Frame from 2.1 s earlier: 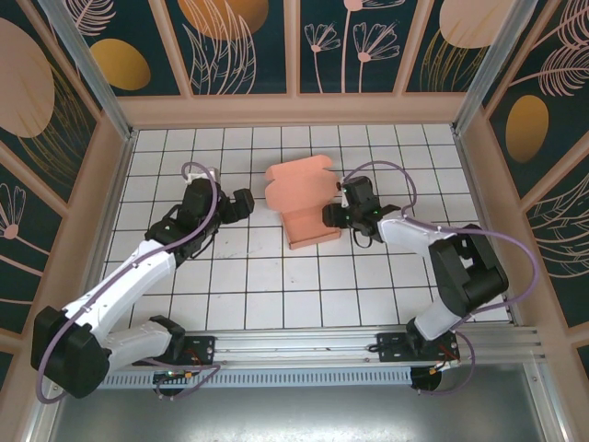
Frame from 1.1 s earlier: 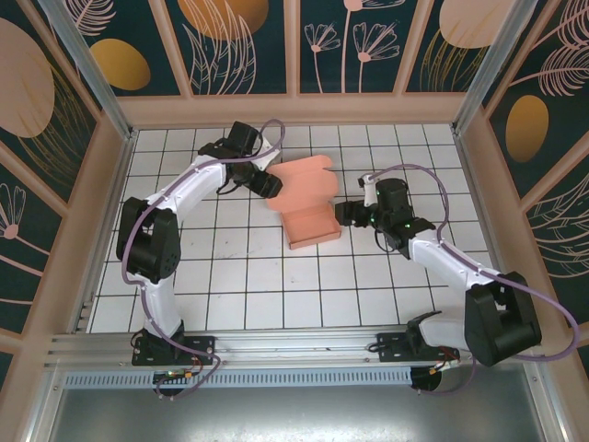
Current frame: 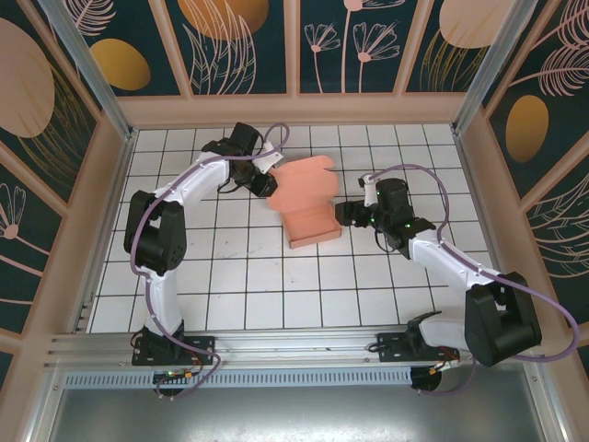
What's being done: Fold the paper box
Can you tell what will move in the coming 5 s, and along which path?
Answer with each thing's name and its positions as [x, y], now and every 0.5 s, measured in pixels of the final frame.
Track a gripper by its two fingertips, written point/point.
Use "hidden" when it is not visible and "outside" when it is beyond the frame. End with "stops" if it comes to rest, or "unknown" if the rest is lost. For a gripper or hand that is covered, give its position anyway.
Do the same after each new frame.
pink paper box: [305, 201] [305, 203] [307, 204] [306, 214] [306, 215] [306, 215] [306, 216] [306, 216] [306, 209] [307, 201] [308, 196]
robot's left gripper: [270, 188]/[273, 190] [268, 190]/[271, 192] [271, 192]/[271, 192] [272, 197]/[272, 197] [272, 199]/[273, 199] [273, 199]/[273, 199] [272, 199]/[272, 199] [272, 199]/[272, 199] [272, 197]/[272, 197] [273, 183]/[273, 183] [281, 180]/[281, 180]
robot's right gripper: [339, 207]/[363, 203] [339, 208]/[363, 204] [339, 208]/[363, 203] [340, 197]/[362, 184] [336, 203]/[341, 198] [335, 203]/[342, 195] [332, 201]/[336, 196] [335, 203]/[336, 202] [336, 201]/[336, 201] [335, 192]/[335, 192] [336, 184]/[336, 184]

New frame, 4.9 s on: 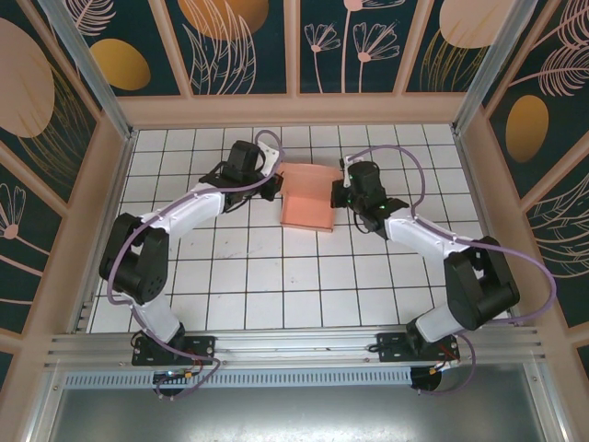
pink paper box: [308, 195] [307, 197] [307, 199] [307, 203] [307, 210] stops
robot's left gripper: [280, 181]/[280, 181] [282, 185]/[282, 185] [281, 189]/[281, 189] [283, 190]/[283, 190] [282, 198]/[282, 198] [281, 201]/[281, 201] [279, 201]/[279, 201] [281, 202]/[281, 202] [263, 203]/[279, 207] [252, 196]/[282, 195] [276, 203]/[294, 201]
robot's right gripper: [336, 184]/[337, 184] [334, 185]/[335, 186] [333, 186]/[334, 186] [334, 192]/[335, 192] [331, 203]/[334, 204] [316, 209]/[339, 208] [330, 204]/[358, 202] [318, 176]/[345, 177] [315, 187]/[341, 188] [316, 210]/[341, 209] [321, 207]/[346, 208]

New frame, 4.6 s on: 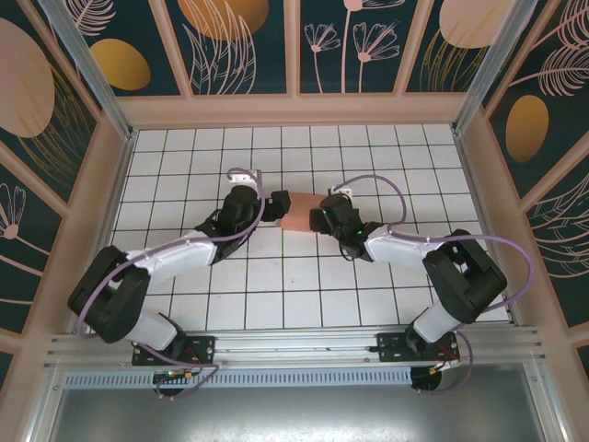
robot's left gripper: [257, 195]/[283, 193] [280, 205]/[294, 203] [281, 212]/[294, 211] [276, 213]/[294, 213] [273, 204]/[287, 203] [280, 211]/[288, 211] [278, 212]/[283, 211] [274, 215]/[278, 214] [274, 216]/[276, 214] [271, 215]/[274, 214] [268, 217]/[274, 215]
robot's right gripper: [318, 213]/[343, 213] [323, 204]/[348, 206] [327, 216]/[346, 219] [326, 212]/[346, 215] [333, 212]/[352, 218] [336, 213]/[357, 220] [334, 215]/[355, 222] [325, 208]/[342, 218] [319, 208]/[331, 221] [317, 209]/[327, 221] [317, 209]/[322, 216]

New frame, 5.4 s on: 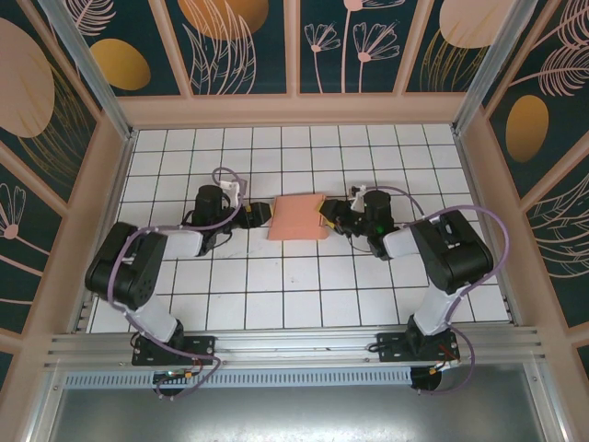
pink paper box: [299, 217] [306, 207] [310, 198] [311, 196] [312, 196] [312, 197] [311, 198] [307, 200] [295, 204] [295, 222] [295, 243]
robot's left gripper: [257, 209]/[272, 209] [253, 189]/[282, 211] [254, 192]/[281, 217] [263, 192]/[283, 212] [270, 190]/[286, 207] [281, 191]/[290, 203] [283, 195]/[288, 204] [279, 203]/[286, 212] [269, 212]/[275, 221] [265, 226]/[272, 236] [267, 248]/[272, 258]
robot's right gripper: [318, 208]/[322, 214] [326, 198]/[330, 204] [333, 190]/[337, 195] [336, 190]/[338, 196] [338, 189]/[339, 196] [336, 191]/[336, 198] [336, 192]/[336, 198] [337, 191]/[338, 203] [343, 202]/[354, 212] [348, 206]/[369, 203] [333, 219]/[353, 205]

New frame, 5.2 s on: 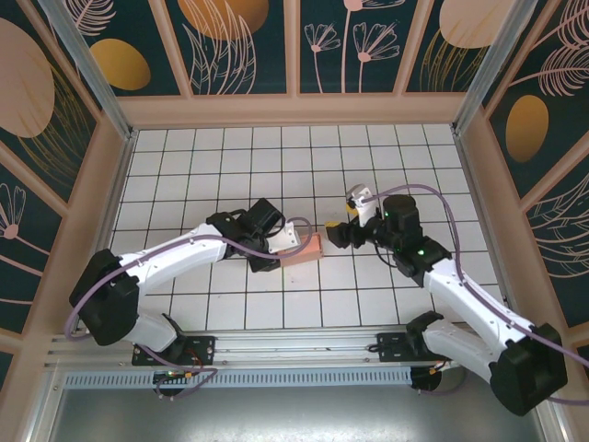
robot's left gripper: [270, 250]/[274, 261] [276, 247]/[280, 258] [277, 246]/[281, 257] [277, 246]/[281, 257] [277, 245]/[281, 258] [279, 245]/[283, 257] [279, 244]/[285, 257] [278, 237]/[290, 258] [254, 213]/[283, 234] [239, 227]/[265, 235] [245, 233]/[259, 237]
robot's right gripper: [327, 224]/[345, 208] [325, 228]/[337, 215] [330, 235]/[336, 227] [330, 233]/[333, 229] [329, 232]/[330, 232] [328, 230]/[328, 230] [330, 237]/[330, 237] [332, 237]/[332, 237] [330, 235]/[331, 235] [324, 229]/[324, 229] [324, 228]/[325, 228]

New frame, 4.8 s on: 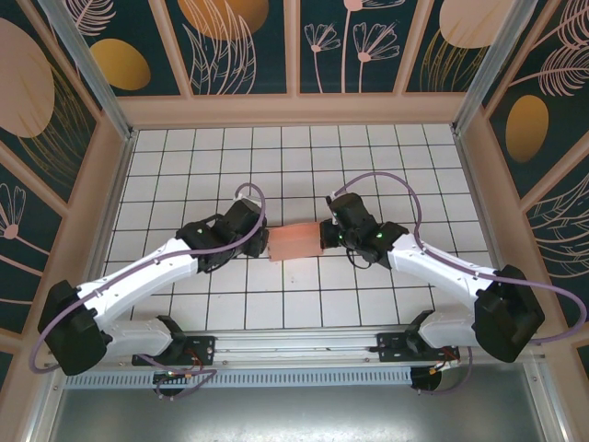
robot's left gripper: [244, 231]/[261, 235] [253, 231]/[261, 234] [256, 233]/[262, 234] [261, 234]/[261, 234] [266, 233]/[266, 233] [270, 233]/[270, 233] [270, 233]/[270, 233] [269, 237]/[269, 237] [270, 237]/[270, 237] [274, 236]/[274, 236] [274, 233]/[274, 233]

